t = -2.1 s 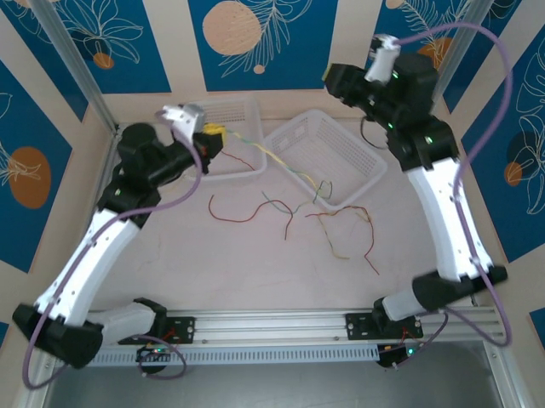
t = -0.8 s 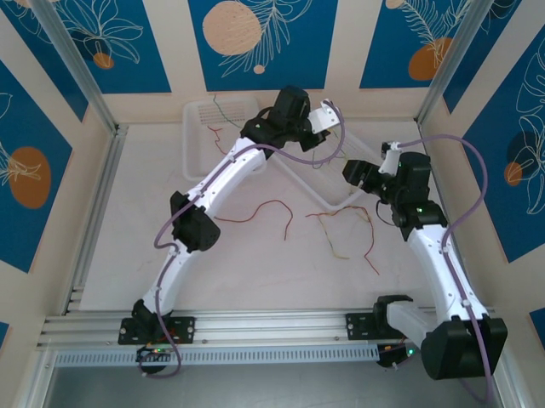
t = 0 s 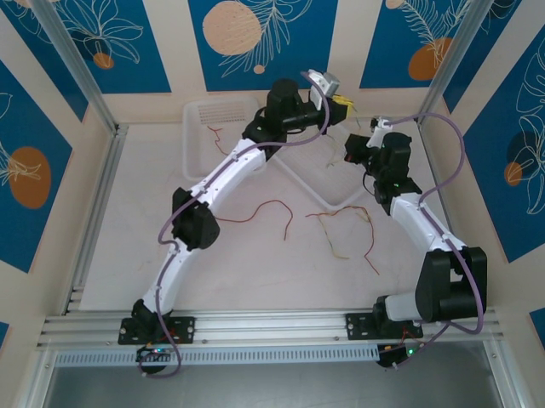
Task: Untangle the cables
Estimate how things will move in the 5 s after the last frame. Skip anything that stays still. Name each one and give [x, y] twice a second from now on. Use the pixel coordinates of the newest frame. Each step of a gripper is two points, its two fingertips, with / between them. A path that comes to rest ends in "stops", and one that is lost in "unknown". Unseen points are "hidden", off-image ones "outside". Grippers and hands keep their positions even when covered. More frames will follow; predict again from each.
white perforated basket with labels: [325, 159] [325, 159] [325, 159] [323, 160] [321, 161] [321, 161] [321, 161] [320, 157] [318, 152] [306, 140] [297, 134]
yellow-green cable: [329, 140] [332, 150] [330, 157] [329, 159] [330, 156] [329, 156] [330, 160] [329, 161] [325, 159] [308, 147] [295, 141]
robot's left gripper: [351, 104]/[352, 105] [355, 108]/[355, 108] [347, 127]/[348, 127] [338, 140]/[338, 140] [335, 132]/[340, 133] [323, 137]/[336, 142] [309, 100]/[335, 111] [280, 142]/[305, 151] [256, 143]/[282, 151] [244, 159]/[267, 166] [231, 193]/[255, 202]
robot's right gripper: [351, 136]/[351, 136] [358, 139]/[358, 139] [351, 153]/[351, 153] [345, 159]/[345, 159] [345, 152]/[355, 158] [354, 142]/[373, 151] [376, 172]/[392, 189] [359, 191]/[370, 206] [346, 187]/[348, 190] [322, 175]/[324, 178] [296, 173]/[305, 185]

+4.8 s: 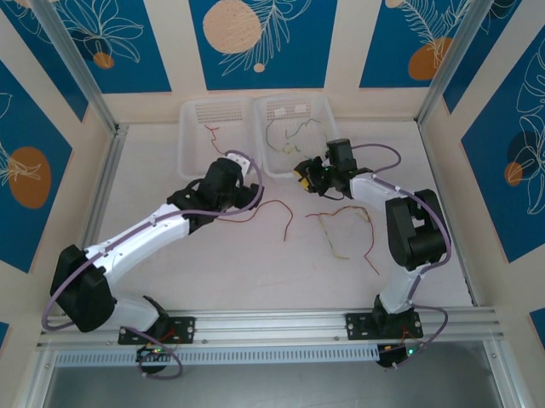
red cable: [254, 214] [254, 214] [257, 216] [256, 212] [244, 163] [228, 110] [222, 138] [222, 146] stops
red cable: [356, 229] [356, 229] [356, 229] [356, 229] [356, 229] [356, 229] [356, 229] [356, 229] [353, 228] [342, 228] [316, 231]
yellow-green cable: [340, 227] [340, 227] [340, 227] [340, 227] [340, 227] [340, 227] [340, 227] [340, 227] [335, 225] [326, 223] [308, 223]
robot's left gripper: [234, 180]/[257, 188] [239, 205]/[260, 217] [254, 213]/[263, 218] [251, 223]/[251, 223] [235, 161]/[235, 161] [213, 98]/[213, 98] [208, 114]/[221, 110] [200, 133]/[228, 129] [211, 196]/[236, 200] [237, 191]/[261, 202] [260, 197]/[274, 219]
robot's right gripper: [296, 172]/[300, 179] [298, 173]/[313, 181] [311, 187]/[329, 186] [326, 182]/[345, 181] [326, 183]/[346, 182] [331, 184]/[351, 184] [349, 187]/[372, 194] [327, 208]/[347, 216] [319, 224]/[324, 225] [303, 214]/[303, 214] [292, 221]/[292, 221]

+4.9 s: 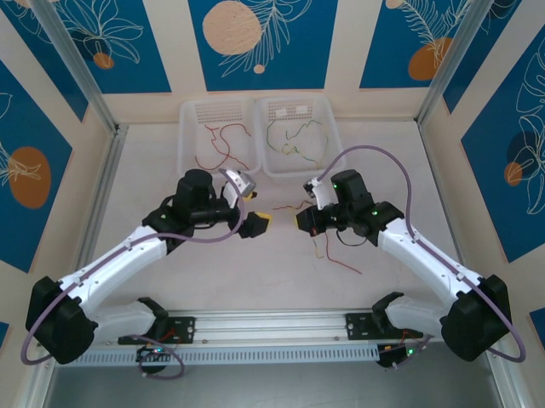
red cable: [318, 231] [308, 229] [300, 232] [255, 209] [222, 192] [188, 188] [193, 175] [199, 141] [214, 117] [213, 130] [213, 142]
yellow-green cable: [310, 223] [301, 224] [302, 221] [309, 204] [331, 196] [374, 195] [362, 191] [352, 184] [351, 179] [353, 162] [355, 145]
robot's left gripper: [257, 196]/[272, 218] [269, 205]/[278, 218] [275, 210]/[275, 210] [254, 193]/[255, 194] [210, 180]/[210, 180] [165, 183]/[166, 183] [178, 175]/[178, 175] [182, 132]/[182, 132] [198, 106]/[198, 106] [209, 121]/[214, 122] [208, 132]/[219, 134]
robot's right gripper: [295, 221]/[295, 221] [287, 224]/[287, 224] [287, 223]/[287, 223] [326, 198]/[326, 198] [346, 194]/[346, 194] [375, 191]/[375, 191] [374, 189]/[374, 189] [374, 187]/[374, 187] [375, 188]/[375, 188] [381, 171]/[381, 171] [372, 147]/[372, 147]

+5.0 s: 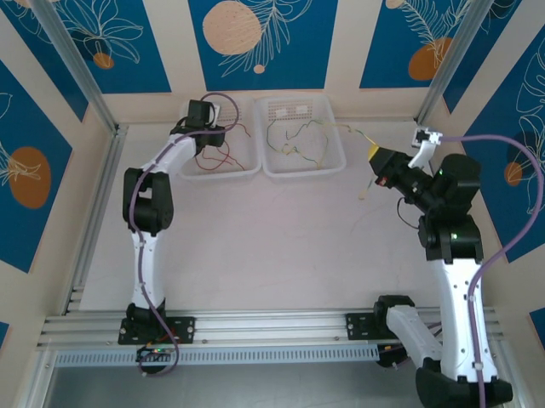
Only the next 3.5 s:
yellow-green cable: [355, 145] [333, 120] [311, 120] [292, 134] [291, 137] stops
robot's left gripper: [208, 132]/[219, 134] [204, 105]/[227, 110] [211, 183]/[232, 190] [202, 180]/[225, 186] [160, 180]/[192, 179] [138, 216]/[169, 208] [153, 200]/[182, 198] [163, 194]/[192, 195]
robot's right gripper: [372, 148]/[372, 148] [345, 118]/[345, 118] [323, 96]/[323, 96] [300, 117]/[314, 116] [336, 115]/[365, 116] [350, 198]/[381, 201] [342, 199]/[371, 196] [351, 184]/[380, 185]

